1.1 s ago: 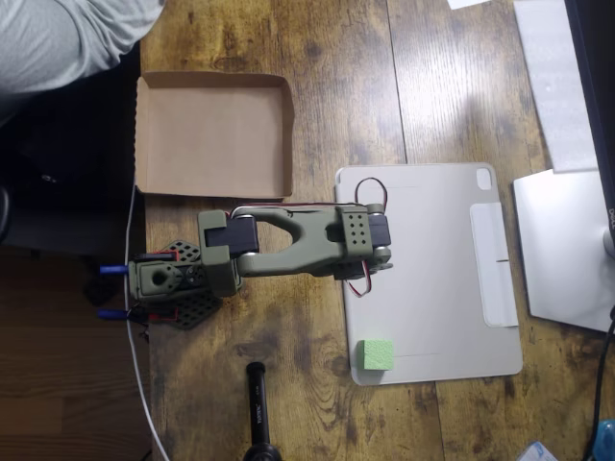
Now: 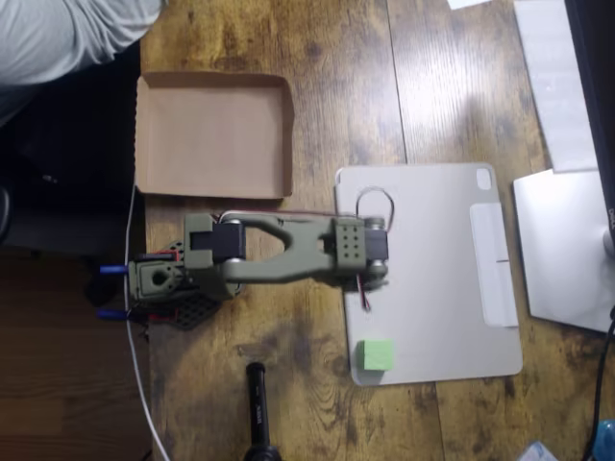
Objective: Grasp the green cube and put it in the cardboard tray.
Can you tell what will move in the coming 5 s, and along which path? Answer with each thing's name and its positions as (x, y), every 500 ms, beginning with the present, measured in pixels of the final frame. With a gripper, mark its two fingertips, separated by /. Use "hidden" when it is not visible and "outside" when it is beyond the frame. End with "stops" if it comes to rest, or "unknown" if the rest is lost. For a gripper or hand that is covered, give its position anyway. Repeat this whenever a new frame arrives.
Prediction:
gripper: (301, 277)/(301, 277) (350, 334)/(350, 334) (312, 338)/(312, 338) (348, 342)/(365, 344) (349, 349)/(375, 350) (341, 345)/(374, 345) (343, 358)/(378, 358) (339, 362)/(367, 363) (339, 356)/(359, 357) (339, 355)/(358, 355) (343, 345)/(362, 346)

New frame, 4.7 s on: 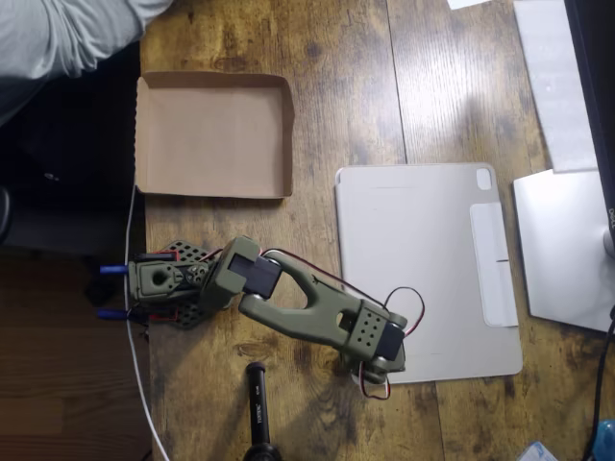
green cube: hidden hidden hidden hidden hidden (271, 145) (266, 135) stops
gripper: (340, 354)/(359, 354) (350, 334)/(369, 334) (343, 275)/(361, 273) (308, 219)/(324, 213) (261, 170)/(275, 157) (248, 165)/(262, 146) (282, 215)/(294, 208) (286, 256)/(286, 256) (278, 265)/(278, 265) (271, 268)/(271, 268) (271, 268)/(271, 268)

